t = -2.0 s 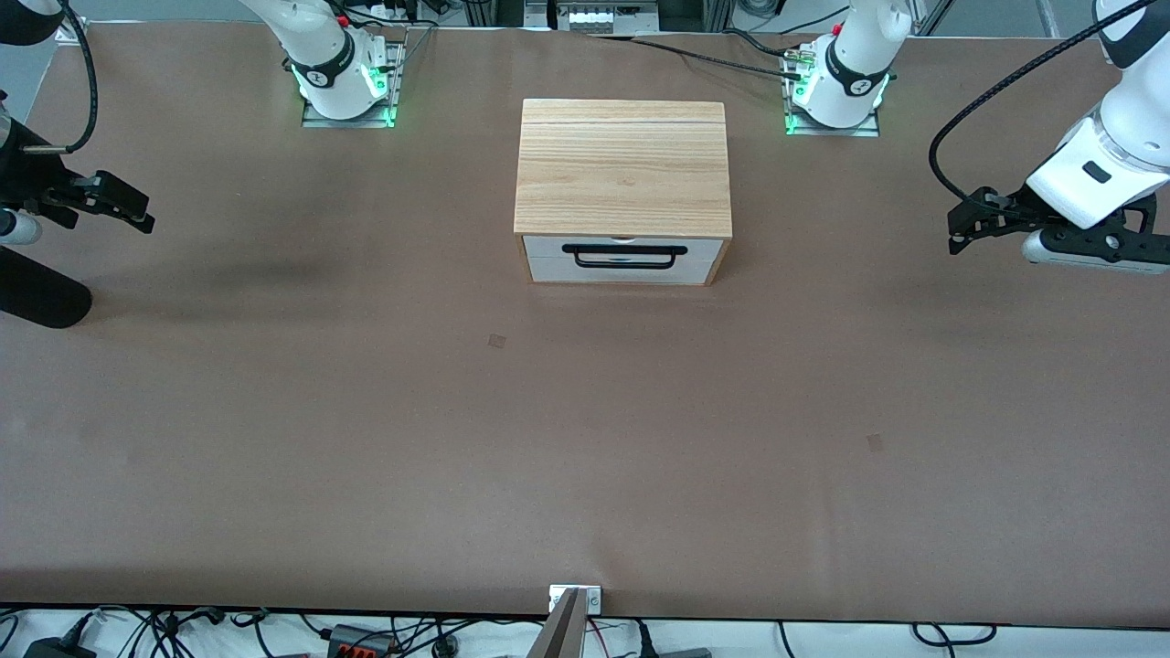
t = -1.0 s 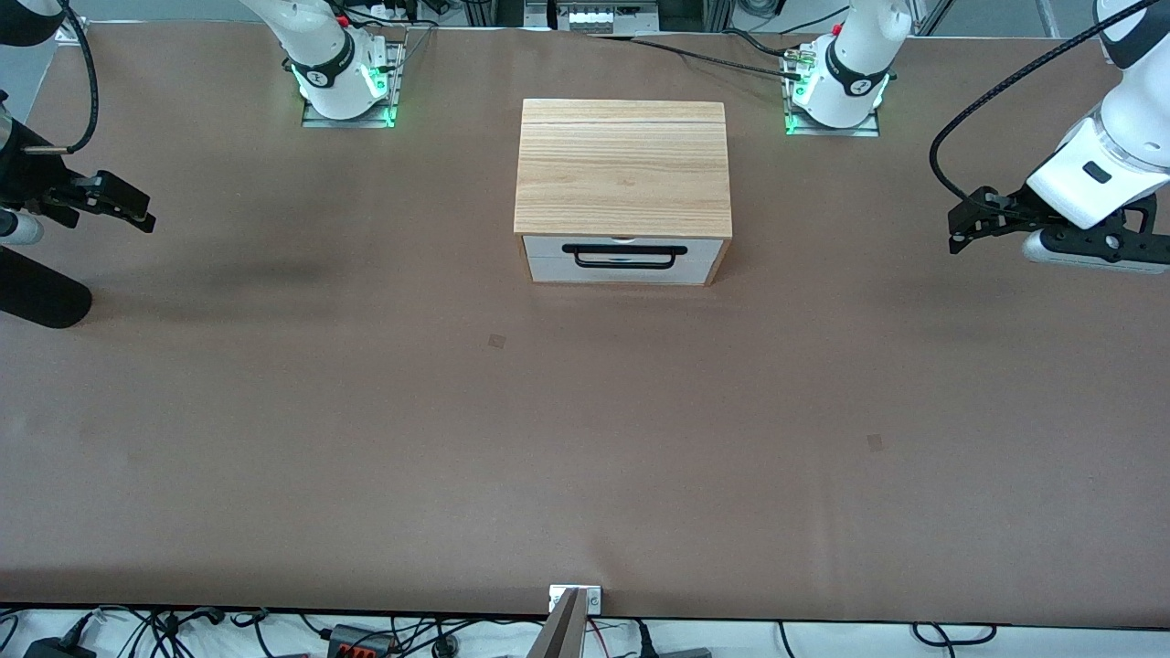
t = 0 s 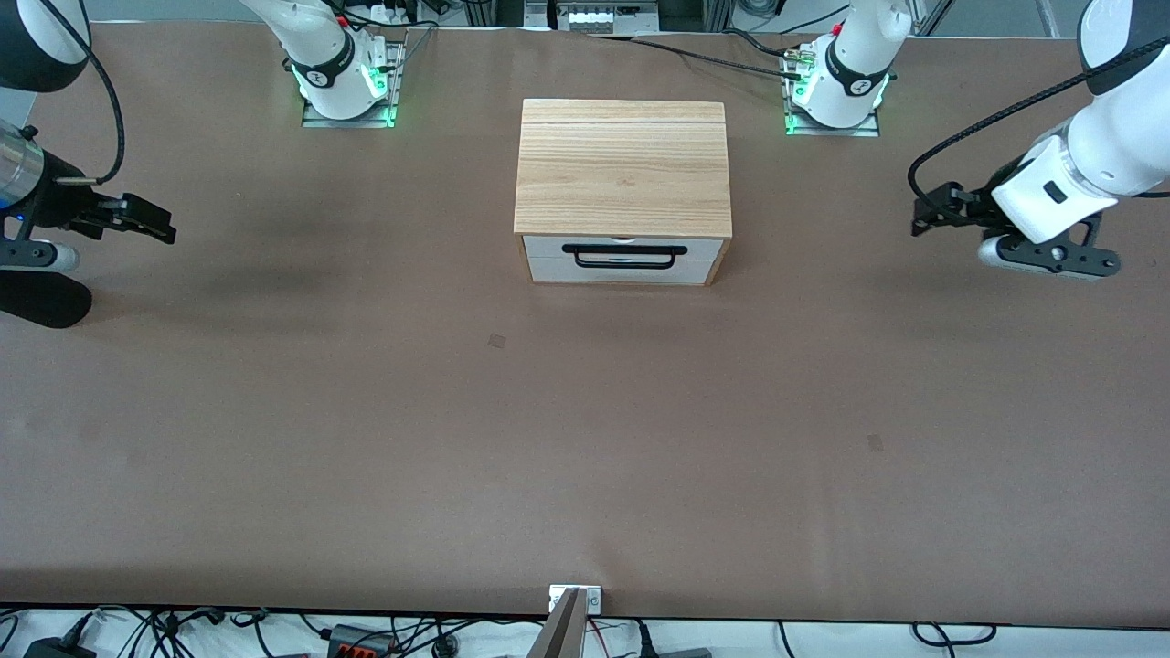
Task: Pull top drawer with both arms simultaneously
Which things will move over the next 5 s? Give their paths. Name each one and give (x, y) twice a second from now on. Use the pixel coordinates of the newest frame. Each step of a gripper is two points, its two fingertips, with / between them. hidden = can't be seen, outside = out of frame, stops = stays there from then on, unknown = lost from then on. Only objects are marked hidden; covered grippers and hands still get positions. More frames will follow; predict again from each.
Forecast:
robot's left gripper: (915, 230)/(980, 241) (858, 224)/(911, 238) (802, 222)/(838, 243) (752, 252)/(761, 276) (709, 259)/(712, 284) (692, 259)/(693, 287) (688, 259)/(688, 287) (675, 256)/(674, 278) (667, 256)/(667, 270) stops
robot's right gripper: (103, 233)/(169, 237) (126, 250)/(189, 252) (242, 304)/(287, 298) (311, 333)/(348, 324) (421, 321)/(439, 303) (517, 300)/(528, 279) (561, 292)/(568, 271) (579, 273)/(581, 250) (588, 261)/(589, 244) stops

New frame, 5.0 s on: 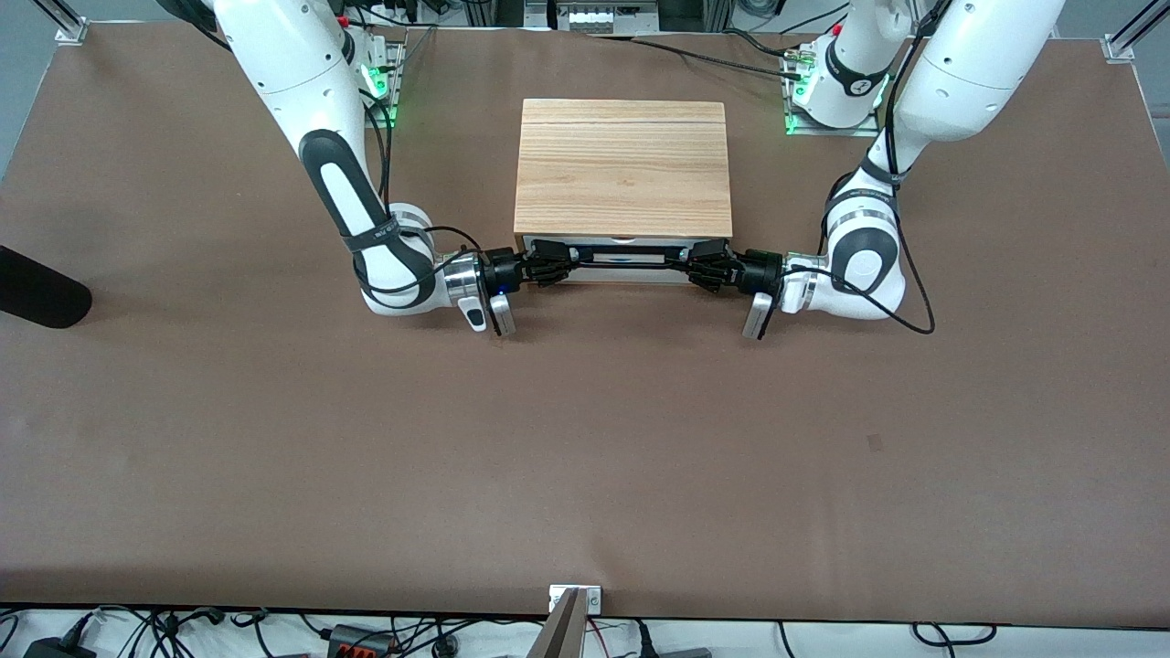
wooden drawer with white front and black handle: (623, 190) (623, 191) (623, 197) (623, 218) (623, 242) (623, 256) stops
robot's left gripper: (664, 256)/(664, 262) (664, 256)/(664, 261) (665, 264)/(664, 269) (666, 285)/(665, 291) (669, 311)/(668, 316) (668, 322)/(667, 327) (693, 333)/(689, 350) (701, 331)/(696, 358) (752, 336)/(749, 366) (845, 316)/(849, 347) (918, 298)/(942, 325)
robot's right gripper: (592, 257)/(593, 253) (593, 257)/(593, 253) (593, 265)/(593, 260) (594, 288)/(594, 284) (595, 314)/(595, 310) (595, 325)/(594, 321) (593, 329)/(592, 320) (588, 338)/(585, 316) (582, 352)/(579, 331) (539, 360)/(547, 345) (401, 321)/(429, 315)

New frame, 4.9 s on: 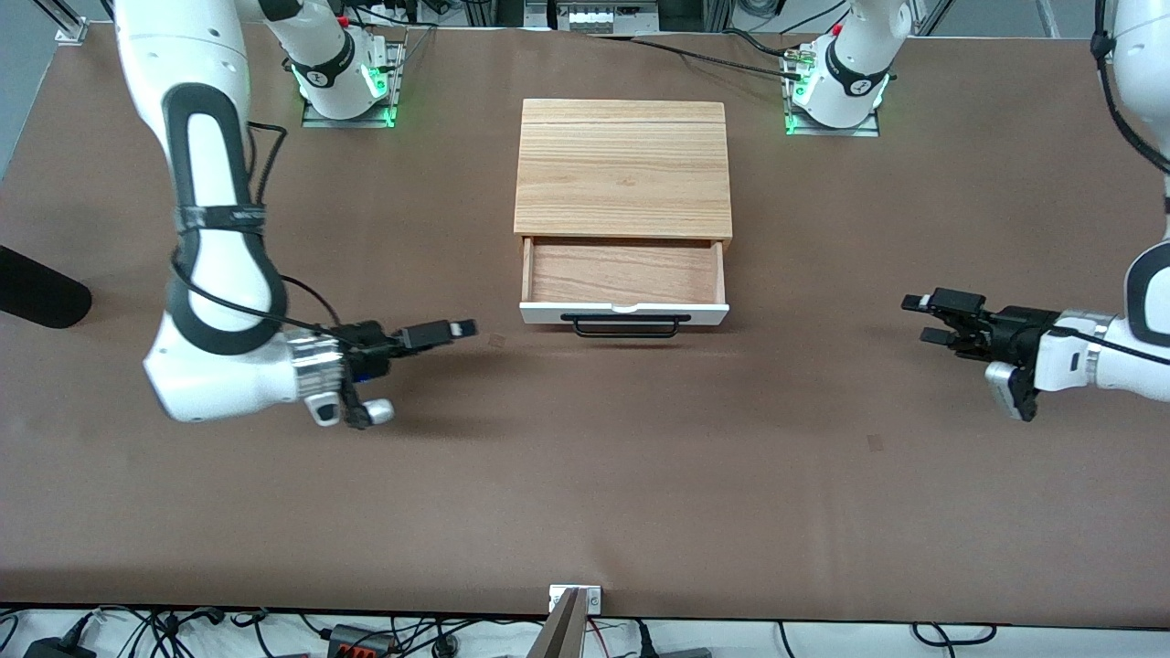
robot's left gripper: (903, 302)/(920, 332) (939, 288)/(989, 308) (943, 271)/(1015, 280) (949, 304)/(1024, 299) (965, 262)/(1039, 257) (961, 244)/(1036, 247) (962, 244)/(1038, 248) stops
robot's right gripper: (451, 335)/(474, 326) (280, 295)/(323, 300) (183, 329)/(245, 340) (66, 313)/(136, 326) (62, 287)/(132, 299) (80, 236)/(150, 244) (82, 235)/(152, 241) (86, 238)/(156, 242) (94, 242)/(162, 245) stops

